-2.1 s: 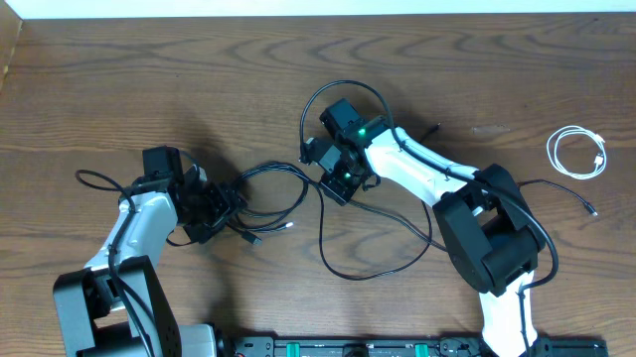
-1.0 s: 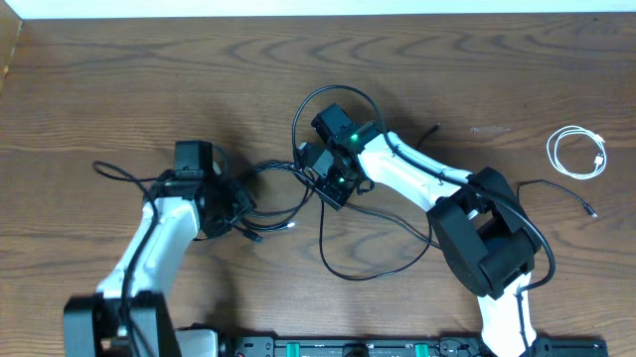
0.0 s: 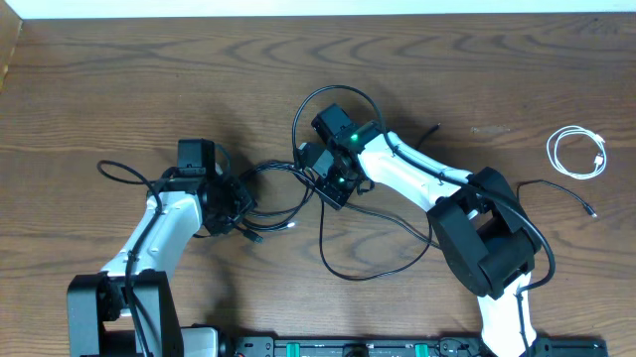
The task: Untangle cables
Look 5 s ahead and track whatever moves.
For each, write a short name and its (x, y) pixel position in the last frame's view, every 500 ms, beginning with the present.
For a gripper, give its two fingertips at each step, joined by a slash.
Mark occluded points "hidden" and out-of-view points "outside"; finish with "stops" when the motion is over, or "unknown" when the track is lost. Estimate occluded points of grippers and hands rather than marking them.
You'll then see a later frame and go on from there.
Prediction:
long black cable: (378, 206) (378, 206) (378, 206) (375, 208) (368, 210) (365, 208) (368, 207) (368, 208) (375, 206) (390, 201) (390, 207)
short black USB cable: (338, 214) (338, 214) (338, 215) (333, 219) (320, 223) (314, 221) (321, 218) (325, 217) (329, 217) (338, 218) (337, 219)
robot's left gripper: (242, 215)/(255, 204) (243, 214)/(255, 202) (245, 216)/(255, 205) (237, 212)/(238, 210) (199, 231)/(200, 229) (195, 233)/(196, 231) (215, 224)/(216, 223) (215, 224)/(216, 223) (240, 223)/(241, 222) (239, 209)/(240, 208) (227, 211)/(228, 210)
robot's right gripper: (322, 197)/(322, 197) (322, 197)/(322, 197) (322, 197)/(322, 197) (330, 196)/(330, 196) (356, 171)/(356, 171) (392, 153)/(396, 149) (322, 198)/(334, 177) (314, 199)/(323, 180) (338, 165)/(338, 165) (374, 150)/(374, 150) (397, 155)/(397, 155)

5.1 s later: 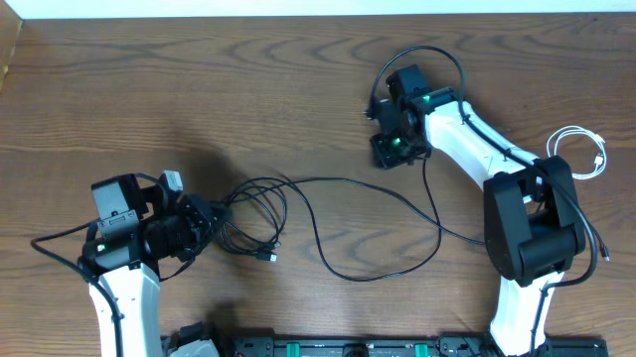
long black cable: (390, 208) (393, 205) (396, 202) (397, 201) (397, 202) (396, 205) (395, 206) (402, 205) (409, 194) (415, 183) (416, 181)
short black USB cable: (336, 219) (338, 218) (341, 217) (342, 217) (342, 217) (341, 218) (342, 219) (348, 218) (357, 208) (366, 198) (371, 195)
robot's left gripper: (228, 212)/(229, 211) (248, 201)/(249, 201) (252, 199)/(252, 199) (252, 199)/(253, 199) (252, 199)/(253, 199) (252, 200)/(253, 200) (252, 201)/(253, 201) (242, 203)/(259, 201) (225, 211)/(250, 202) (230, 199)/(256, 194) (252, 196)/(277, 195)
robot's right gripper: (374, 162)/(382, 159) (313, 161)/(329, 167) (293, 176)/(304, 182) (285, 168)/(297, 175) (278, 181)/(289, 188) (269, 189)/(283, 199) (274, 192)/(274, 192) (295, 183)/(295, 183) (309, 133)/(309, 133) (309, 129)/(309, 129) (325, 126)/(325, 126)

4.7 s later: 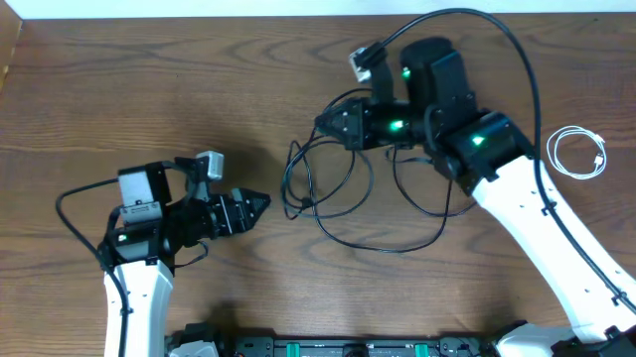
long black cable: (417, 178) (416, 183) (414, 187) (410, 188) (398, 180) (381, 171) (402, 159) (431, 183) (453, 202) (443, 216) (442, 217)
short black USB cable: (370, 193) (372, 196) (375, 199) (376, 200) (353, 199) (326, 202) (309, 203) (297, 209) (287, 216) (274, 214) (284, 223)
robot's left gripper: (243, 202)/(268, 200) (253, 176)/(276, 173) (287, 174)/(302, 164) (297, 180)/(298, 180) (244, 195)/(245, 194) (174, 210)/(174, 208) (163, 217)/(163, 216) (162, 220)/(162, 218) (158, 224)/(158, 223) (122, 190)/(121, 188) (160, 202)/(159, 200)
robot's right gripper: (319, 122)/(319, 122) (328, 138)/(328, 138) (327, 151)/(327, 151) (334, 153)/(334, 153) (395, 140)/(395, 140) (438, 121)/(438, 121) (526, 87)/(526, 87) (599, 104)/(599, 104) outside outside (540, 154)/(561, 174)

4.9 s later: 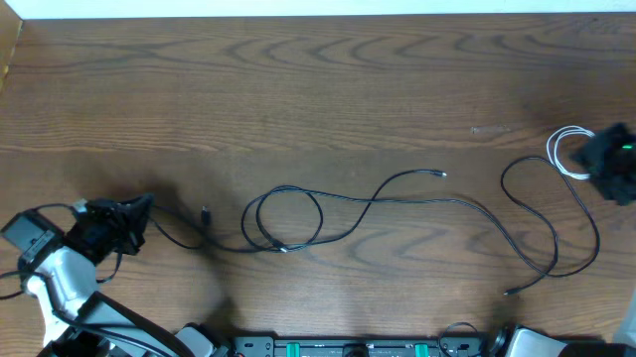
long black cable: (442, 217) (442, 217) (442, 217) (442, 217) (442, 217) (446, 214) (465, 193) (485, 167) stops
short black USB cable: (281, 222) (294, 225) (298, 225) (299, 225) (299, 225) (299, 225) (299, 225) (299, 225) (300, 225) (304, 224) (320, 208)
robot's left gripper: (152, 198)/(152, 197) (180, 223)/(180, 221) (188, 230)/(189, 228) (189, 232)/(190, 230) (189, 232)/(190, 231) (189, 232)/(190, 231) (189, 232)/(190, 231) (189, 232)/(190, 230) (191, 233)/(192, 231) (204, 231)/(205, 229) (249, 223)/(250, 222)
robot's right gripper: (566, 153)/(582, 173) (441, 166)/(467, 176) (348, 210)/(378, 201) (311, 214)/(334, 198) (312, 212)/(328, 198) (323, 211)/(323, 211) (361, 108)/(361, 108) (496, 113)/(498, 113) (399, 183)/(423, 188) (329, 233)/(347, 241) (323, 213)/(336, 221)

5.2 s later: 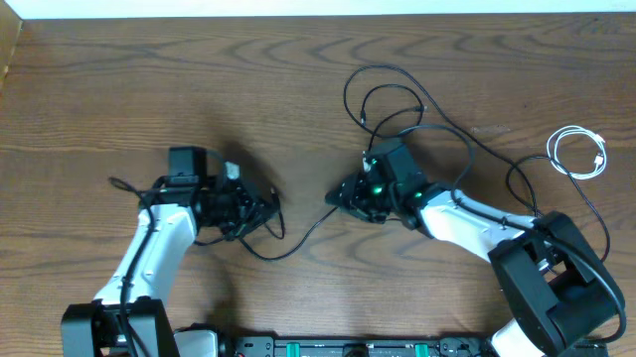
short black USB cable: (326, 201) (326, 204) (326, 206) (329, 198) (328, 200) (306, 206) (291, 213) (291, 213) (291, 212) (315, 199) (354, 179)
robot's left gripper: (275, 212)/(277, 208) (306, 195)/(322, 172) (256, 256)/(292, 230) (291, 201)/(314, 189) (319, 180)/(349, 164) (178, 196)/(213, 166) (176, 243)/(211, 218) (139, 219)/(167, 180) (115, 234)/(139, 188) stops
robot's right gripper: (327, 198)/(338, 205) (332, 196)/(350, 207) (338, 210)/(368, 222) (338, 213)/(370, 221) (337, 224)/(367, 224) (310, 192)/(329, 187) (290, 233)/(316, 222) (263, 227)/(292, 201) (238, 240)/(262, 210) (249, 238)/(256, 228) (311, 210)/(311, 210)

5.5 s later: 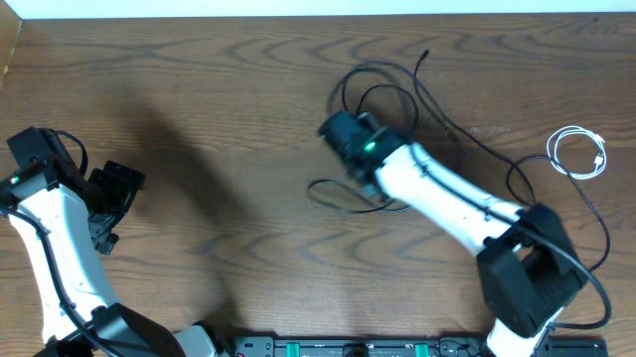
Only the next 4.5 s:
short black USB cable: (394, 159) (429, 160) (432, 175) (425, 186) stops
robot's right gripper: (393, 165)/(393, 165) (466, 161)/(471, 160) (482, 162)/(533, 165) (481, 162)/(532, 166) (480, 162)/(532, 166) (480, 162)/(532, 166) (480, 162)/(532, 166) (480, 162)/(532, 166) (490, 146)/(544, 153) (528, 123)/(594, 140)

